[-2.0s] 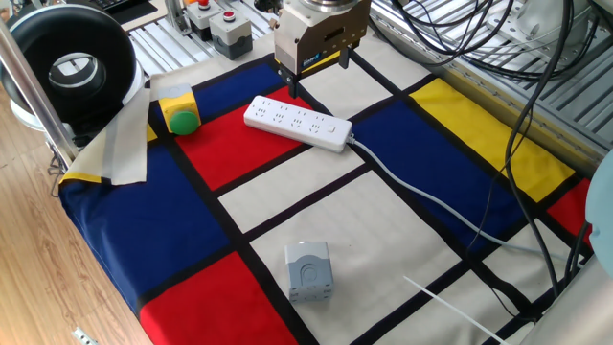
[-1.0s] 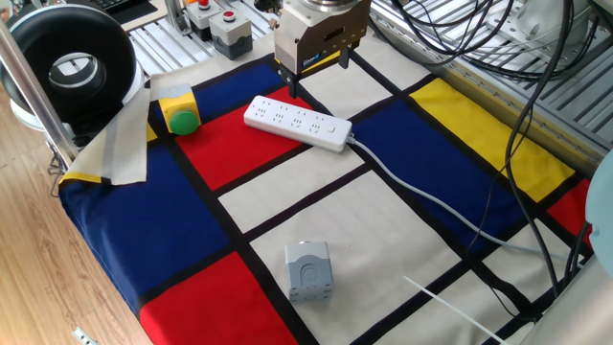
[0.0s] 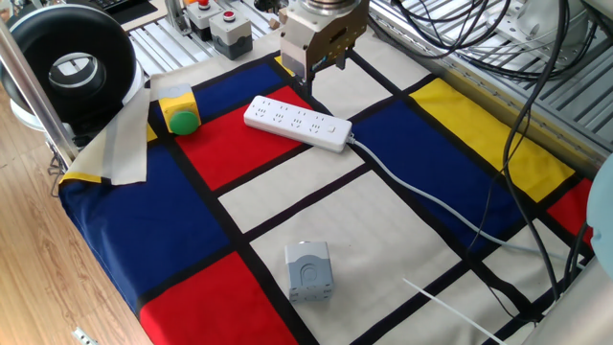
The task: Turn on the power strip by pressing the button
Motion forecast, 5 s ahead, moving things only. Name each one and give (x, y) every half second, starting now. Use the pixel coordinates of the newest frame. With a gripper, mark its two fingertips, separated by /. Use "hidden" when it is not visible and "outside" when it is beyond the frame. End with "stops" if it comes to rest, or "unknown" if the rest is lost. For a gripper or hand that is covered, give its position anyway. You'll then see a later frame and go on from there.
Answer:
gripper: (325, 82)/(328, 80) (325, 82)/(328, 80) (327, 83)/(329, 81) (329, 85)/(331, 82) (324, 87)/(326, 85) (322, 89)/(324, 87) (333, 95)/(335, 92) (330, 102)/(332, 100) (305, 100)/(308, 99) (307, 99)/(313, 92) (316, 104)/(322, 89)

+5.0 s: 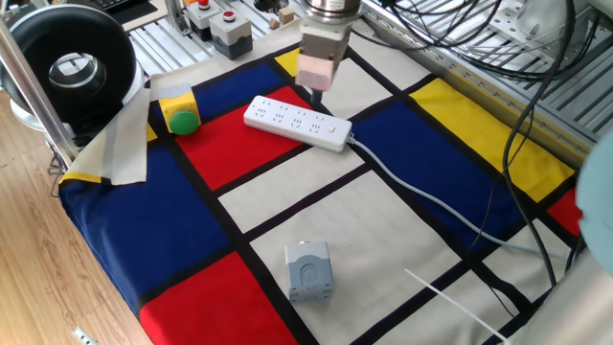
gripper: (317, 103)/(323, 88) (328, 99)/(327, 76) (322, 96)/(317, 74) (319, 99)/(313, 77) (316, 101)/(308, 87) (323, 96)/(313, 82) (325, 91)/(315, 77) (331, 90)/(313, 69) (335, 99)/(307, 74) (339, 106)/(316, 90) (347, 125)/(324, 111)

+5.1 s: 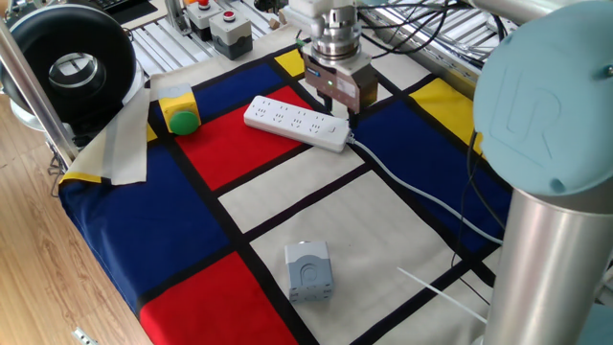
gripper: (350, 127)/(327, 113) (346, 128)/(324, 113) (335, 125)/(315, 107) (328, 121)/(309, 102) (331, 126)/(309, 109) (337, 128)/(315, 112) (345, 138)/(322, 123) (353, 139)/(330, 123) (354, 140)/(329, 126) (363, 135)/(335, 124) (365, 130)/(335, 122)

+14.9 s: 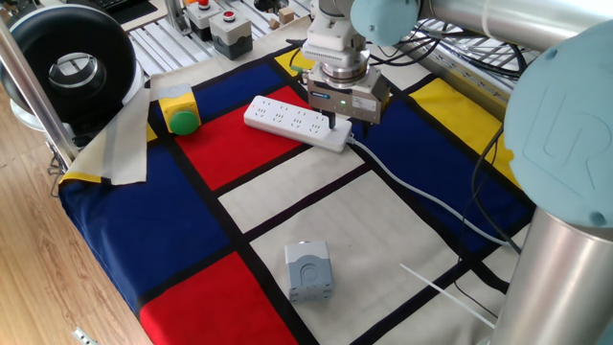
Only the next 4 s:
gripper: (360, 137)/(331, 128) (359, 135)/(330, 126) (357, 133)/(328, 123) (353, 134)/(328, 119) (335, 132)/(323, 119) (320, 128)/(318, 113) (316, 117)/(320, 110) (318, 112)/(320, 110) (313, 112)/(316, 110)

